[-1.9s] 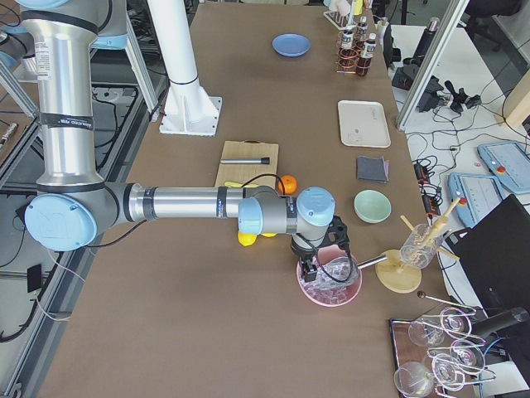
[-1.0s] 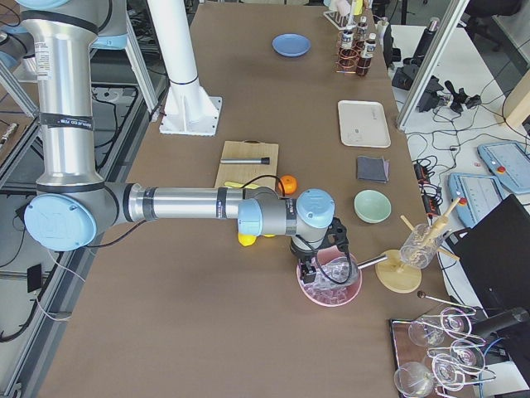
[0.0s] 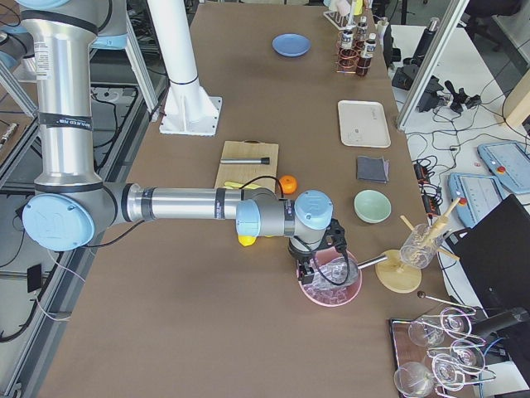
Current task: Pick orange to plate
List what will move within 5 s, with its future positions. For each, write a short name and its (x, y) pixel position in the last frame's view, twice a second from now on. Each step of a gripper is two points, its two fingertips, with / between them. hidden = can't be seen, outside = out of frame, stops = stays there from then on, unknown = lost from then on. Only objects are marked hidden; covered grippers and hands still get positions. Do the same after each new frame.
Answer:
blue plate: (291, 45) (291, 45) (291, 45) (291, 45) (291, 45) (291, 45) (291, 45) (293, 45) (297, 48) (301, 58) (298, 84)
robot's left gripper: outside outside outside (301, 7)/(298, 14) (300, 20)/(297, 27) (297, 29)/(295, 35) (297, 33)/(295, 37) (297, 34)/(295, 39) (297, 37)/(297, 38) (303, 42)/(303, 42) (298, 70)/(298, 70)
robot's right gripper: (294, 250)/(302, 278) (293, 250)/(301, 278) (293, 249)/(302, 277) (294, 246)/(303, 274) (294, 242)/(303, 269) (292, 241)/(302, 267) (294, 238)/(304, 263) (294, 238)/(305, 263) (295, 236)/(307, 261) (297, 228)/(309, 251) (305, 206)/(315, 227)

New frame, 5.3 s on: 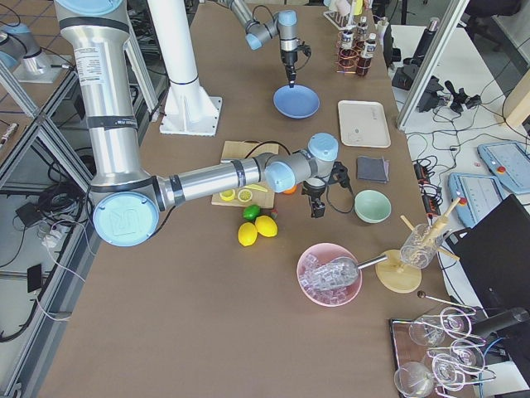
blue plate: (296, 101) (295, 108) (294, 116) (293, 121) stops
orange: (287, 185) (287, 185) (287, 185) (287, 181) (288, 166) (288, 151) (288, 138) (287, 125) (287, 120) stops
robot's left gripper: (289, 89)/(289, 89) (285, 104)/(285, 104) (286, 107)/(287, 109) (284, 102)/(288, 109) (285, 102)/(289, 108) (298, 78)/(302, 84) (304, 56)/(305, 62) (304, 50)/(305, 57) (304, 50)/(305, 56) (305, 49)/(306, 55) (312, 29)/(312, 35)
robot's right gripper: (304, 194)/(313, 214) (298, 179)/(304, 199) (293, 172)/(298, 190) (288, 177)/(293, 194) (287, 178)/(291, 192) (289, 149)/(293, 163) (286, 116)/(288, 128) (288, 115)/(289, 126) (288, 116)/(289, 127) (287, 113)/(289, 126) (296, 114)/(297, 129)

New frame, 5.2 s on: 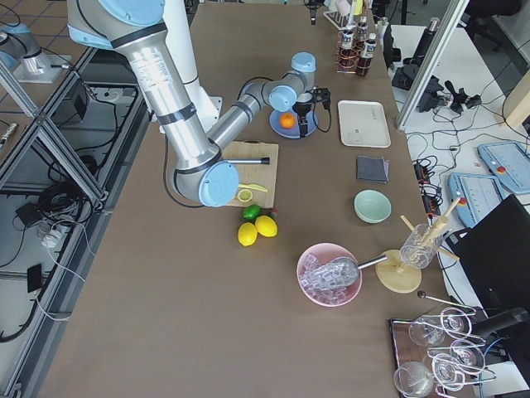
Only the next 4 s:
robot's left gripper: (313, 20)/(313, 26) outside outside stops
robot's right gripper: (300, 121)/(302, 137) (305, 169)/(313, 188) (298, 239)/(310, 264) (294, 261)/(306, 289) stops

